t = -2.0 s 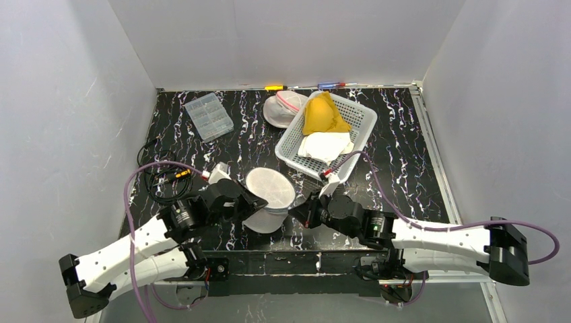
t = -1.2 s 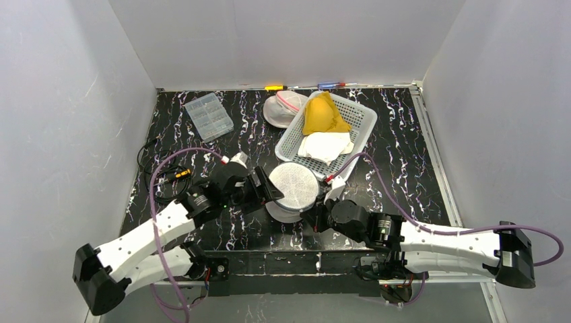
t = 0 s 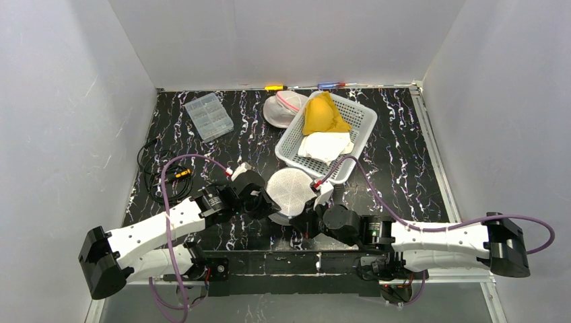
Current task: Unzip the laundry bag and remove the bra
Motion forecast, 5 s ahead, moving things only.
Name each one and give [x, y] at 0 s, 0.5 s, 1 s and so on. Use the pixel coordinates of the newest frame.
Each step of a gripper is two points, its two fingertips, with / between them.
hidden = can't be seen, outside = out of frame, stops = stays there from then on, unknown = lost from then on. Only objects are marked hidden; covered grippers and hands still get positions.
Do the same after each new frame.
white round mesh laundry bag: [290, 195] [287, 196] [283, 196] [282, 196] [281, 198] [280, 200] [279, 204] [276, 205] [278, 202] [276, 202] [269, 204]
robot's left gripper: [277, 209]/[279, 207] [275, 206]/[276, 205] [271, 204]/[272, 204] [264, 206]/[278, 200] [263, 222]/[279, 213] [268, 220]/[281, 210] [271, 213]/[274, 211] [270, 211]/[271, 210] [268, 205]/[269, 204] [252, 213]/[268, 203] [250, 223]/[267, 212]
robot's right gripper: [290, 220]/[290, 220] [299, 217]/[299, 217] [299, 216]/[299, 216] [295, 218]/[295, 218] [290, 222]/[290, 222] [281, 225]/[281, 225] [282, 223]/[282, 223] [292, 221]/[292, 221] [292, 222]/[292, 222] [287, 226]/[287, 226] [277, 226]/[277, 226]

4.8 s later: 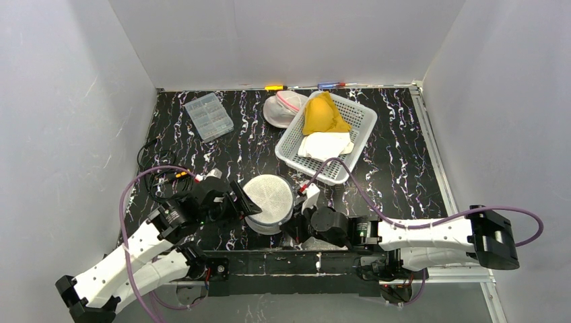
white round mesh laundry bag: [269, 204] [270, 204] [271, 204] [274, 205] [278, 204] stops
robot's left gripper: [244, 222]/[260, 210] [259, 225]/[274, 214] [259, 224]/[268, 217] [265, 216]/[266, 215] [262, 214]/[263, 213] [261, 206]/[270, 201] [254, 224]/[270, 213] [267, 220]/[277, 212] [272, 212]/[273, 211] [267, 210]/[268, 209] [262, 208]/[273, 202]
robot's right gripper: [280, 226]/[280, 226] [274, 227]/[274, 227] [274, 228]/[274, 228] [279, 225]/[279, 225] [294, 222]/[294, 222] [292, 223]/[292, 223] [284, 226]/[284, 226] [278, 227]/[278, 227] [282, 225]/[282, 225] [295, 221]/[295, 221] [293, 222]/[293, 222]

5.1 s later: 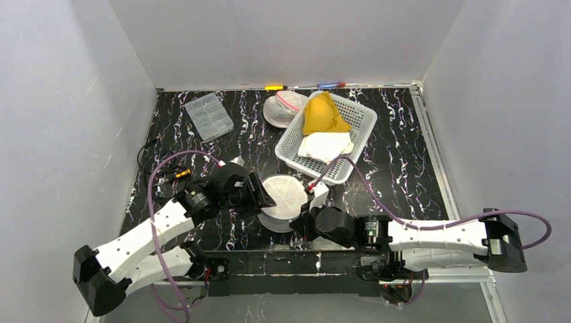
robot's left gripper: [262, 211]/[275, 204] [265, 227]/[280, 219] [262, 222]/[274, 214] [268, 214]/[270, 213] [269, 209]/[270, 208] [269, 203]/[277, 199] [257, 218]/[272, 209] [260, 225]/[275, 215] [263, 215]/[268, 212] [266, 211]/[268, 210] [264, 209]/[266, 208]
robot's right gripper: [291, 223]/[291, 223] [278, 227]/[278, 227] [275, 227]/[275, 227] [277, 225]/[277, 225] [294, 222]/[294, 222] [296, 220]/[296, 220] [290, 224]/[290, 224] [277, 226]/[277, 226] [277, 225]/[277, 225] [284, 222]/[284, 222] [292, 219]/[292, 219]

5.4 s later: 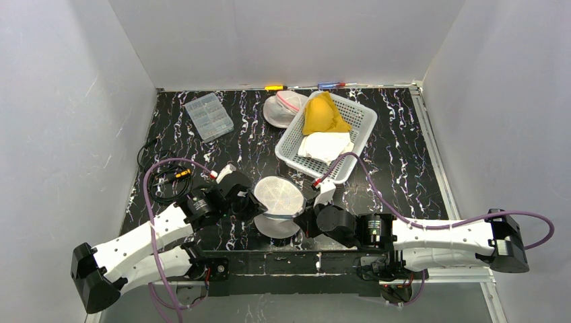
white round mesh laundry bag: [278, 207] [279, 206] [277, 201] [274, 198] [273, 196] [268, 195] [259, 210] [262, 224] [271, 225] [271, 222] [266, 209]
red bra: hidden hidden hidden hidden hidden hidden [247, 234] [254, 235] [262, 236] [261, 230] [256, 211]
robot's left gripper: [264, 209]/[265, 208] [266, 208]/[267, 207] [266, 203]/[267, 201] [261, 199]/[262, 198] [263, 199]/[263, 198] [241, 209]/[256, 198] [208, 198]/[225, 189] [220, 213]/[240, 206] [233, 223]/[249, 220] [246, 227]/[247, 227] [243, 192]/[245, 192]
robot's right gripper: [295, 218]/[295, 218] [294, 221]/[299, 219] [283, 214]/[300, 214] [281, 207]/[297, 213] [279, 203]/[288, 208] [280, 198]/[280, 198] [259, 206]/[259, 206] [287, 223]/[287, 223] [296, 223]/[296, 223] [298, 223]/[298, 223] [298, 211]/[312, 199]

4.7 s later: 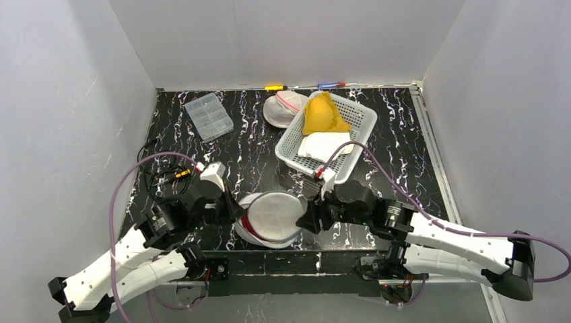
white round mesh laundry bag: [269, 220] [263, 200] [259, 197] [266, 197] [267, 198] [261, 196] [276, 190] [288, 196] [291, 198] [291, 199] [298, 198]
red bra: [259, 225] [254, 199] [254, 193] [260, 195] [262, 195] [262, 194] [271, 193] [276, 199] stops
robot's left gripper: [244, 210]/[245, 210] [245, 190]/[246, 190] [250, 185]/[252, 185] [254, 189]/[255, 188] [256, 188]/[258, 188] [256, 189]/[257, 189] [257, 189]/[259, 189] [260, 201]/[261, 201] stops
robot's right gripper: [296, 222]/[304, 215] [294, 204]/[309, 199] [278, 192]/[295, 192] [271, 185]/[290, 187] [264, 184]/[280, 185] [278, 187]/[278, 187] [309, 190]/[309, 190] [330, 200]/[330, 200] [322, 206]/[322, 206] [330, 204]/[330, 204] [330, 194]/[348, 192]

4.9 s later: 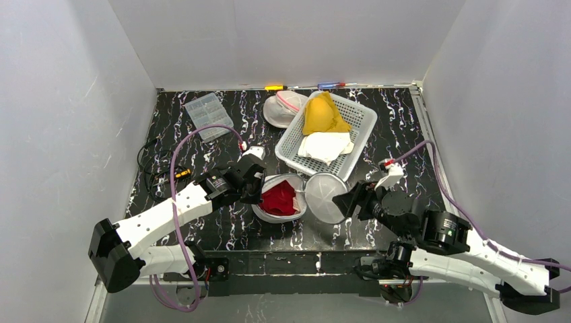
white round mesh laundry bag: [298, 198] [298, 199] [289, 206] [287, 206] [293, 208] [303, 210] stops
red bra: [278, 199] [277, 202] [270, 206] [268, 208] [273, 207] [283, 209] [285, 211] [283, 211] [278, 210] stops
robot's left gripper: [259, 196]/[260, 196] [258, 198]/[259, 198] [251, 199]/[254, 199] [248, 204]/[250, 204] [249, 205]/[251, 205] [261, 201]/[264, 201] [258, 207]/[266, 206] [258, 212]/[263, 212] [254, 214]/[255, 214] stops
robot's right gripper: [333, 198]/[350, 196] [313, 192]/[334, 187] [296, 206]/[313, 201] [286, 213]/[299, 211] [295, 211]/[295, 211] [312, 223]/[312, 223] [311, 222]/[311, 222] [308, 222]/[308, 222] [294, 217]/[309, 211] [275, 220]/[284, 213] [277, 233]/[288, 222]

